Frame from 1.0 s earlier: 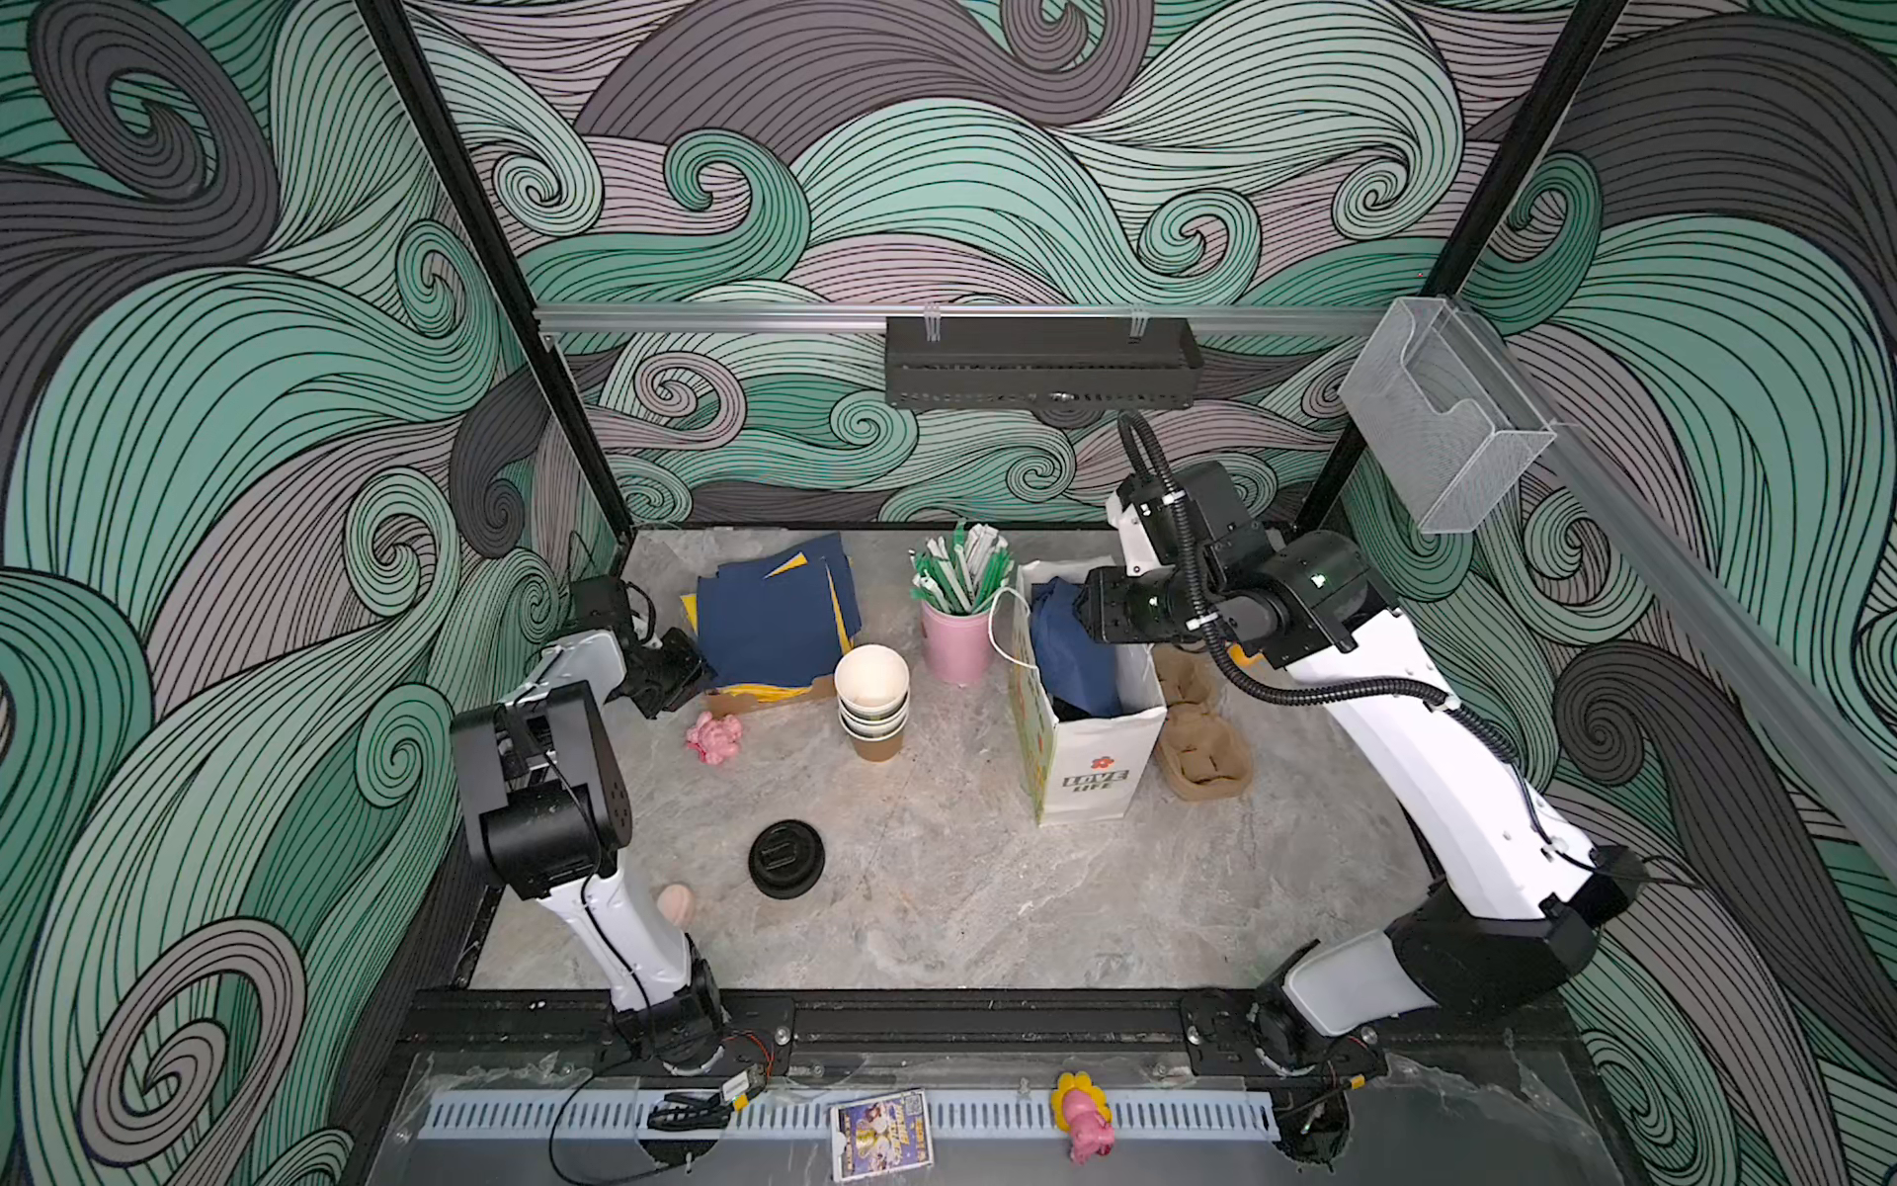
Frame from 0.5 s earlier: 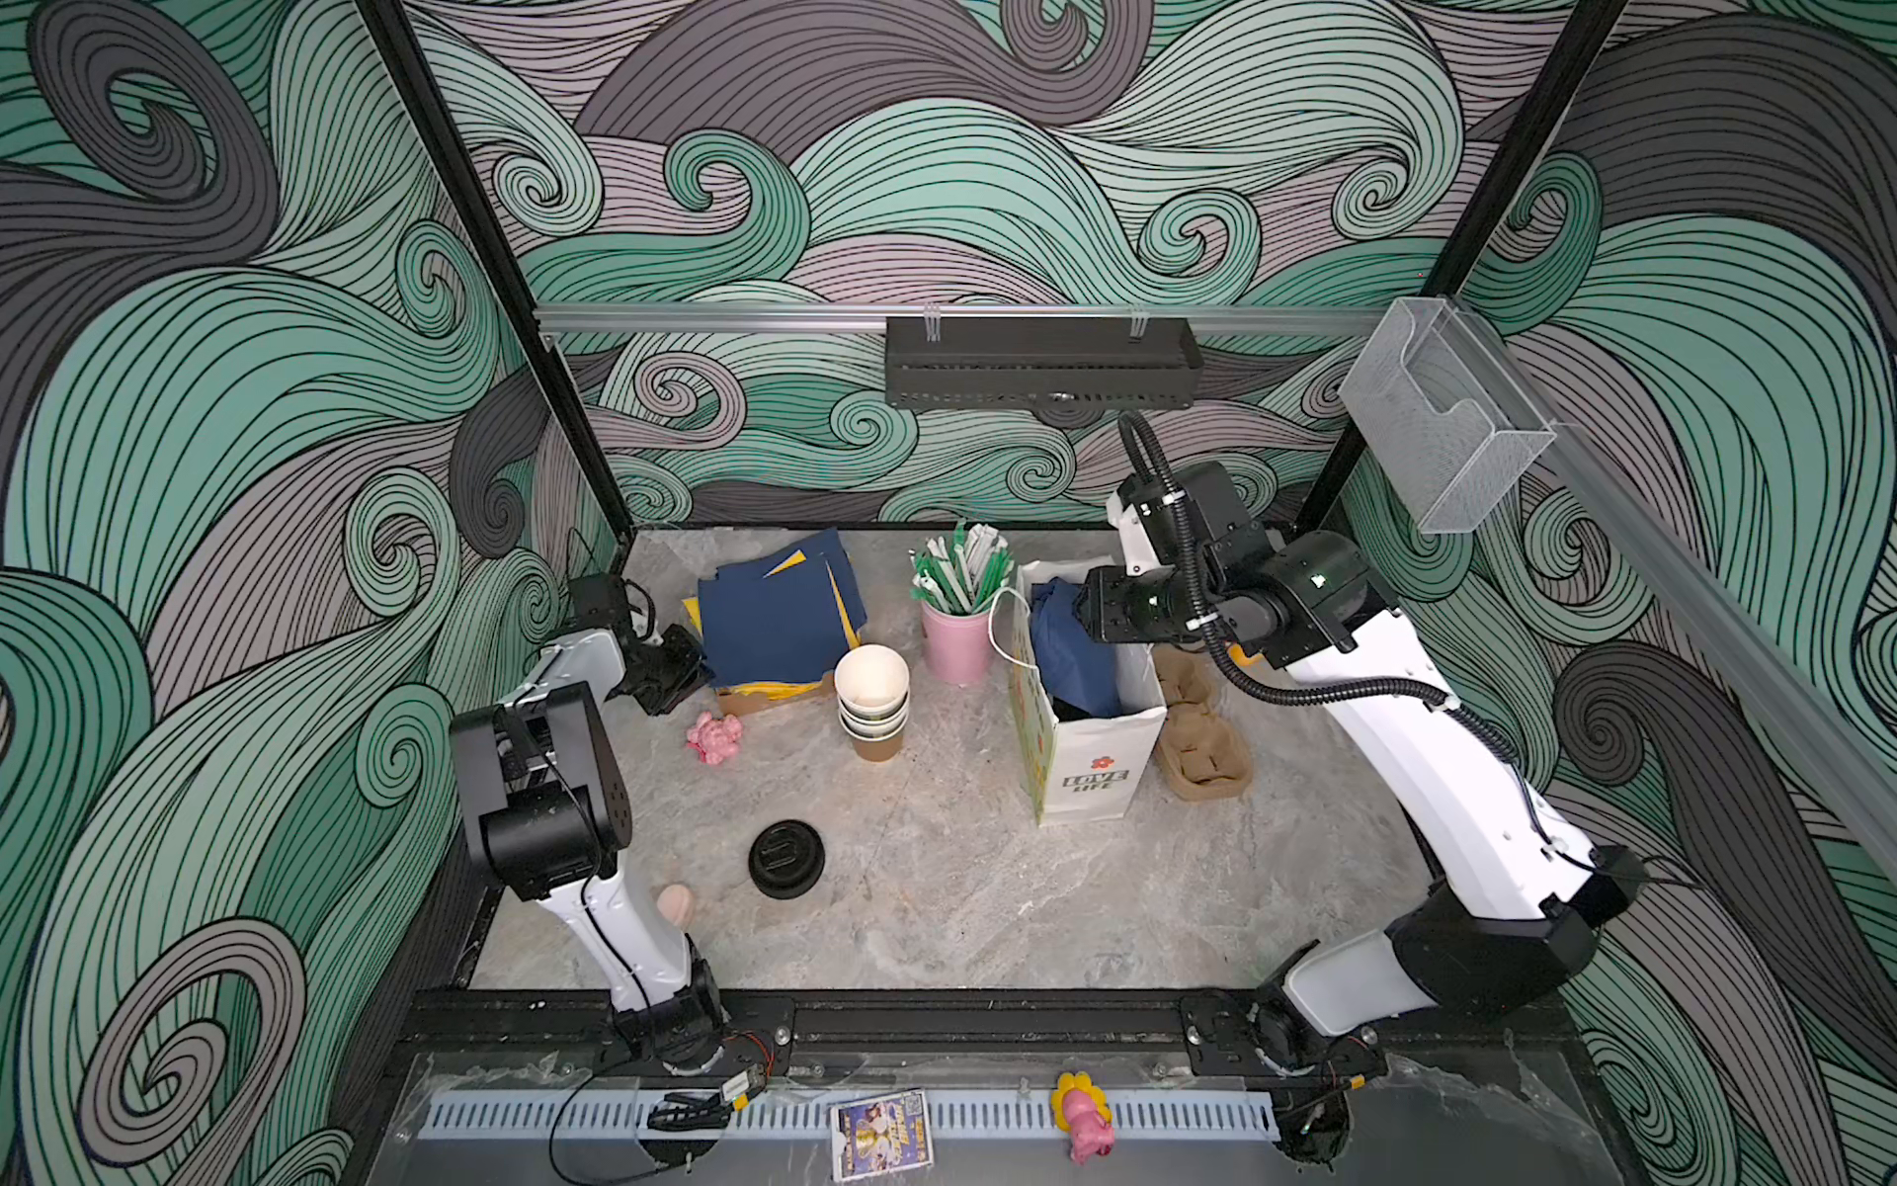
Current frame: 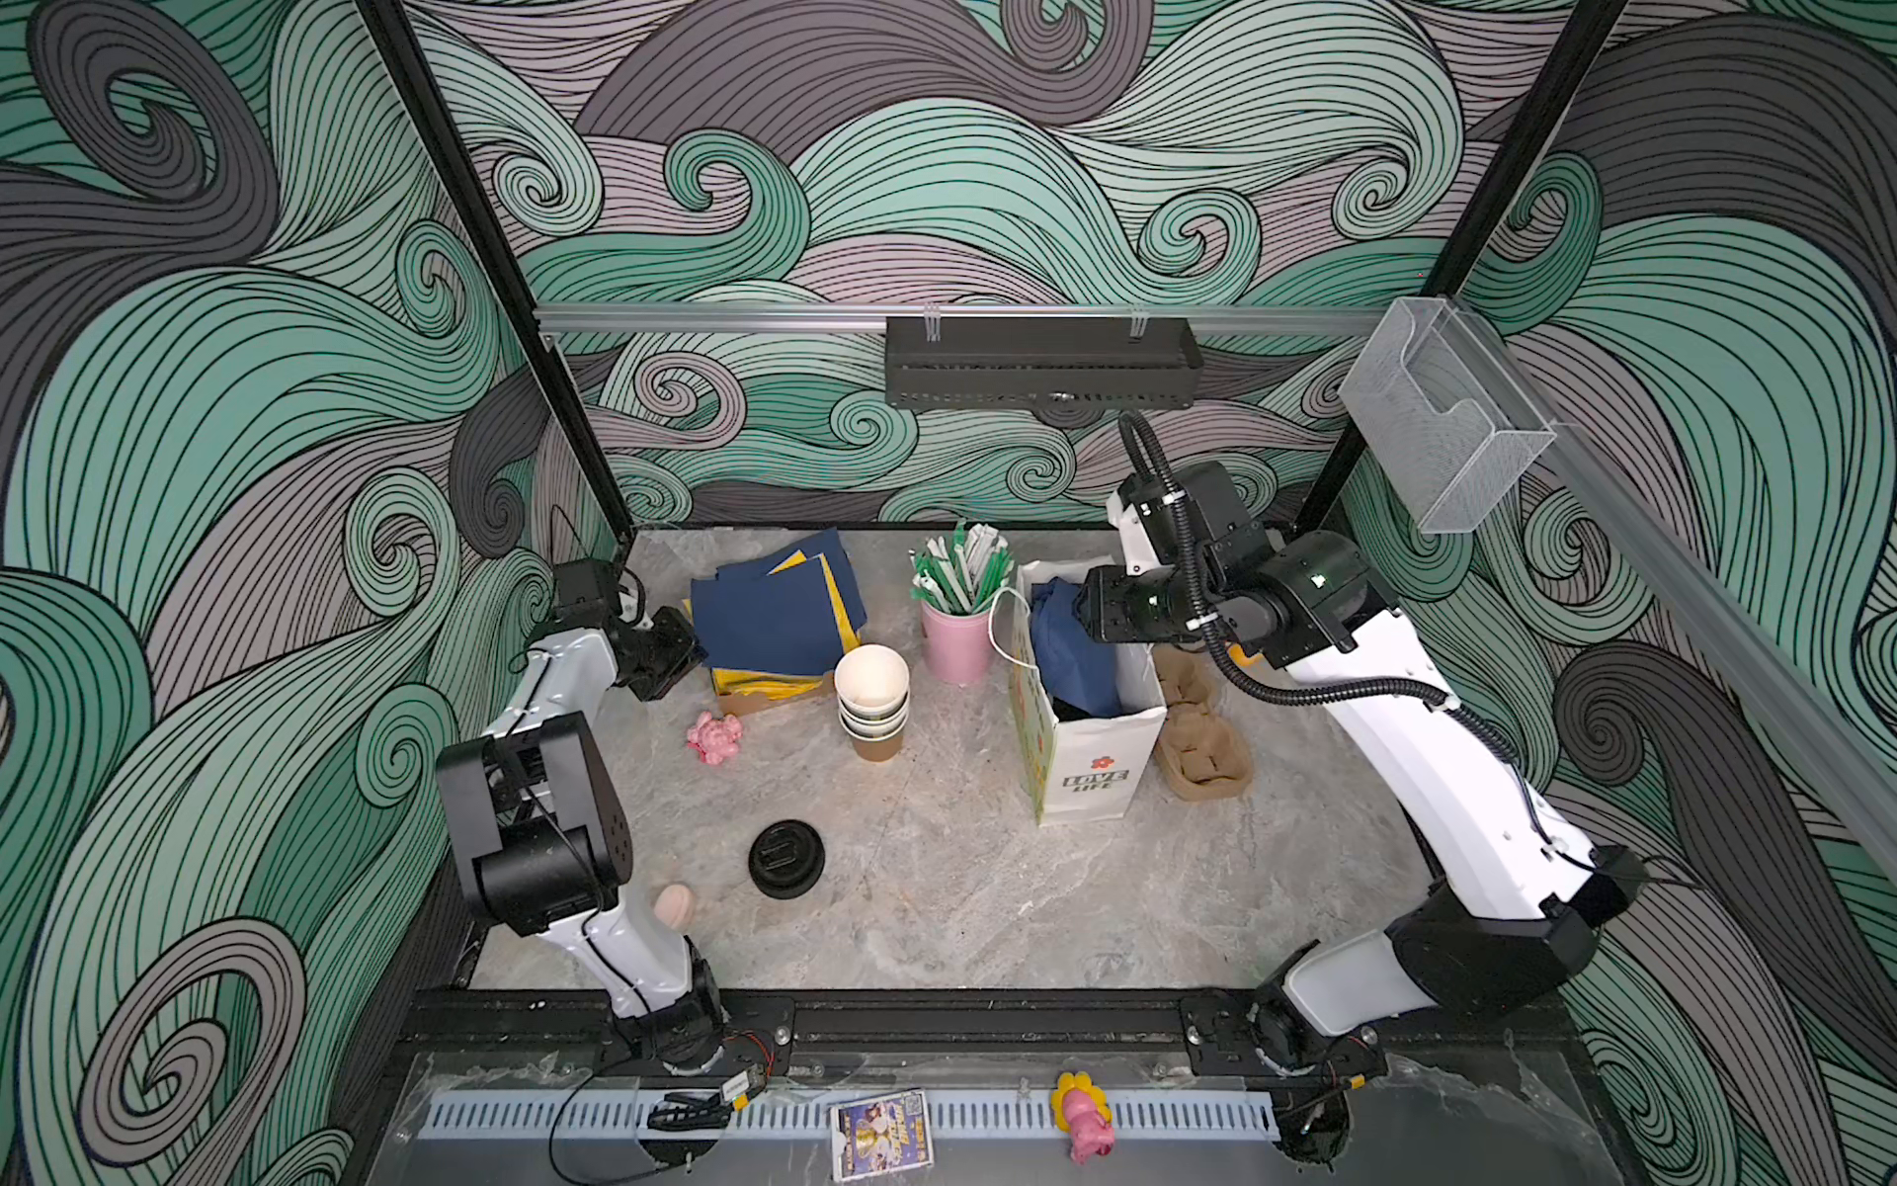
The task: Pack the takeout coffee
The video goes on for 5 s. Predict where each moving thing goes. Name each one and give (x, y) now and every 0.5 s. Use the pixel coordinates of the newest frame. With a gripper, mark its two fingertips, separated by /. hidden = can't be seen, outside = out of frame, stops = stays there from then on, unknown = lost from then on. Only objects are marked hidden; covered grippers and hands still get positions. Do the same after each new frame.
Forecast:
navy blue napkin: (765, 620) (747, 640) (747, 640) (744, 637) (832, 617) (920, 597) (986, 580) (1008, 579) (1058, 594) (1107, 594) (1166, 576)
left gripper: (702, 652)/(694, 635) (702, 688)/(691, 670) (705, 682)/(694, 670) (702, 673)/(691, 661) (788, 613)/(779, 600) (874, 552)/(866, 538) (951, 506)/(944, 491) (957, 507)/(952, 491) (950, 543)/(948, 525) (982, 607)/(978, 588) (989, 605)/(983, 585)
right gripper: (1079, 620)/(1079, 596) (1079, 620)/(1079, 596) (1079, 620)/(1079, 596) (1076, 617)/(1076, 593) (1033, 606)/(1029, 582) (989, 596)/(983, 572) (956, 586)/(948, 564) (1007, 578)/(1001, 563) (1080, 581)/(1075, 565) (1131, 580)/(1126, 559) (1182, 573)/(1173, 548)

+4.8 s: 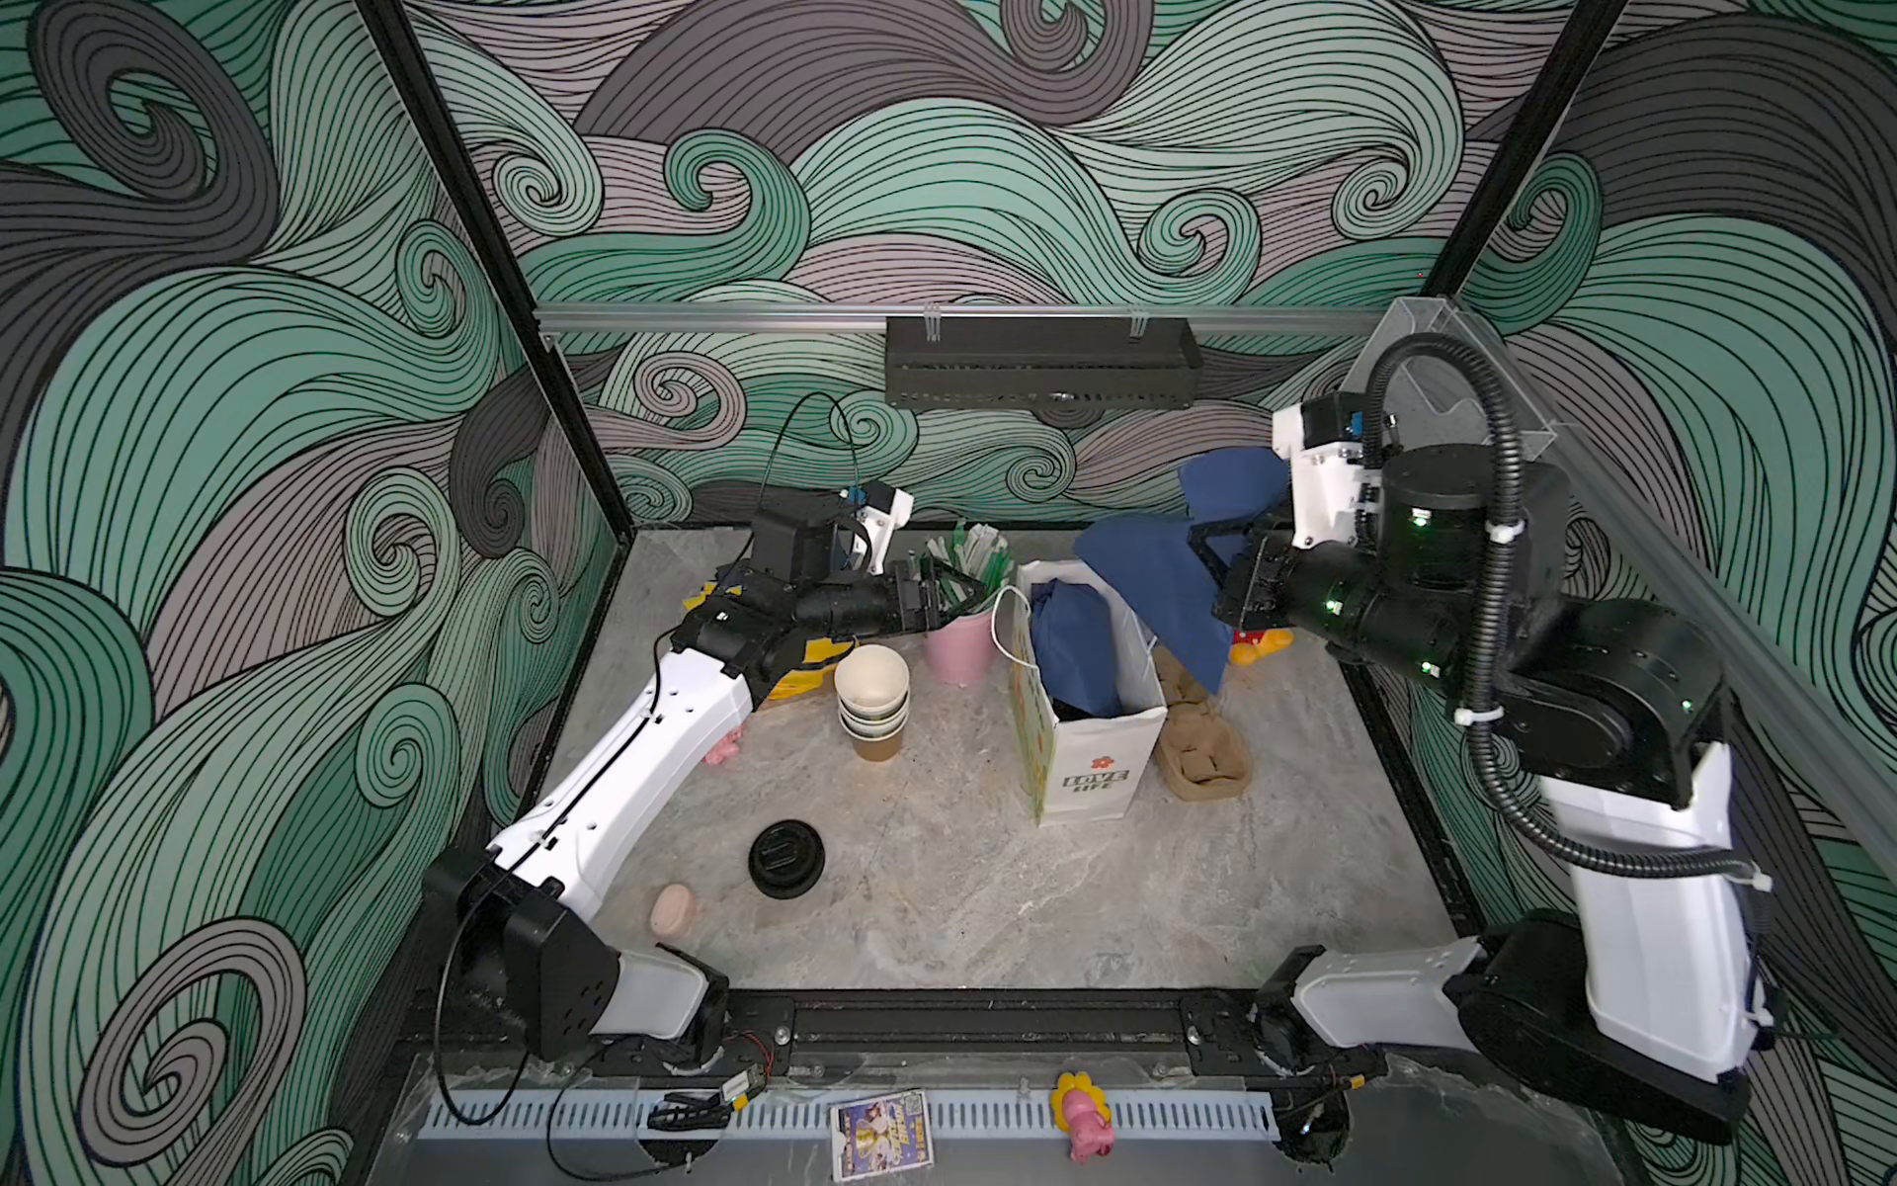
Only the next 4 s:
navy blue napkin: (1180, 563) (1145, 596) (1111, 629) (1076, 661) stops
left gripper: (987, 602)/(981, 581) (992, 610)/(986, 591) (997, 618)/(991, 601) (1002, 626)/(996, 611) (1006, 620)/(1000, 605) (937, 607)/(929, 576) (751, 649)/(730, 623) (691, 714)/(628, 723) (744, 706)/(643, 715)
right gripper: (1200, 560)/(1192, 534) (1154, 593)/(1144, 568) (1108, 626)/(1097, 603) (1061, 658)/(1049, 637) (1088, 629)/(1080, 605) (1187, 646)/(1184, 622) (1253, 733)/(1257, 703) (1187, 740)/(1198, 700) (1174, 726)/(1183, 685)

